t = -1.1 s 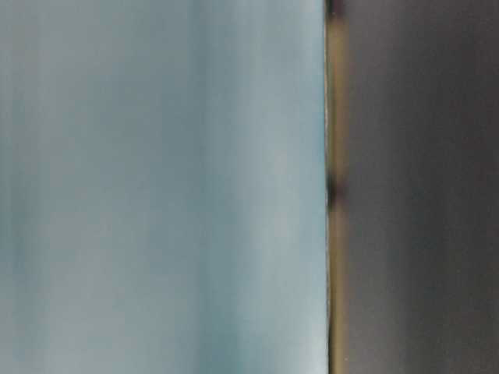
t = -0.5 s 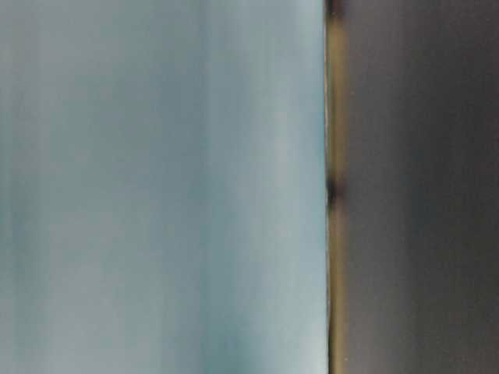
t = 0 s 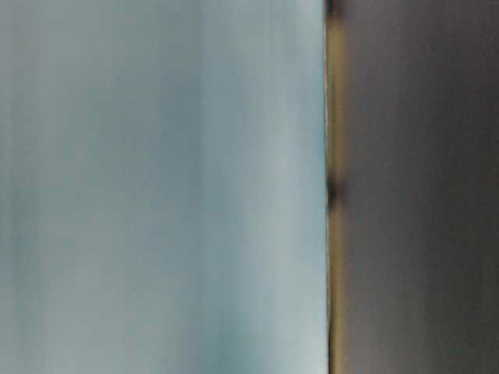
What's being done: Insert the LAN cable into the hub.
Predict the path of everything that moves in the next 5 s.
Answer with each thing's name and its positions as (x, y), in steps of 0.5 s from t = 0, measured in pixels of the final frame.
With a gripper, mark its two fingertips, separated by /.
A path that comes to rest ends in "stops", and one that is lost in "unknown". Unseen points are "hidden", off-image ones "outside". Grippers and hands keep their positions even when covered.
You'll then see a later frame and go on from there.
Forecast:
gray USB hub: hidden hidden hidden hidden hidden (389, 316) (390, 316) (391, 317) (396, 320) (392, 312) (389, 305)
blue LAN cable: hidden hidden hidden hidden hidden hidden hidden hidden (460, 108) (438, 115) (423, 120)
left gripper: outside outside (475, 353)/(484, 366) (495, 349)/(497, 367) (485, 357)/(491, 369) (392, 354)/(417, 365) (371, 354)/(400, 366) (373, 355)/(401, 367) (377, 359)/(405, 370) (375, 344)/(403, 355) (373, 331)/(401, 344)
right gripper: outside outside outside outside outside (393, 65)/(426, 37) (441, 87)/(459, 58) (497, 114)/(497, 85) (475, 137)/(482, 131) (429, 172)/(442, 170) (411, 185)/(424, 183)

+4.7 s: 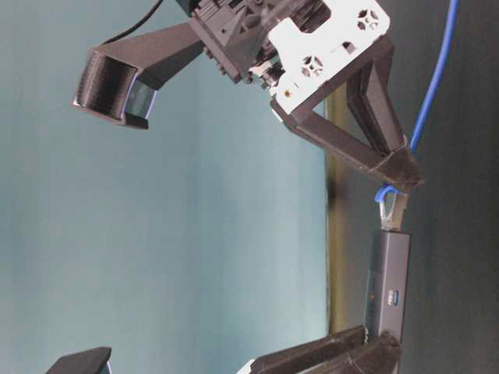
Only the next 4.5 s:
gray USB hub: (387, 304) (390, 305) (397, 305) (406, 301) (417, 296) (428, 292) (430, 292) (427, 289) (426, 286) (436, 288)
blue LAN cable: (421, 121) (425, 120) (429, 121) (440, 117) (457, 113) (470, 112) (468, 111) (457, 107) (450, 103) (462, 106)
left gripper: (371, 331)/(399, 343) (374, 331)/(403, 344) (381, 330)/(412, 345) (391, 322)/(422, 339) (401, 312)/(433, 329) (412, 304)/(444, 320) (415, 301)/(448, 317) (413, 294)/(446, 310) (413, 290)/(446, 304) (423, 293)/(457, 309)
right gripper: (408, 186)/(420, 184) (413, 185)/(426, 182) (419, 186)/(432, 183) (429, 184)/(443, 180) (445, 180)/(458, 176) (458, 179)/(472, 174) (457, 183)/(471, 178) (450, 168)/(479, 168) (435, 133)/(484, 130) (426, 118)/(473, 103)

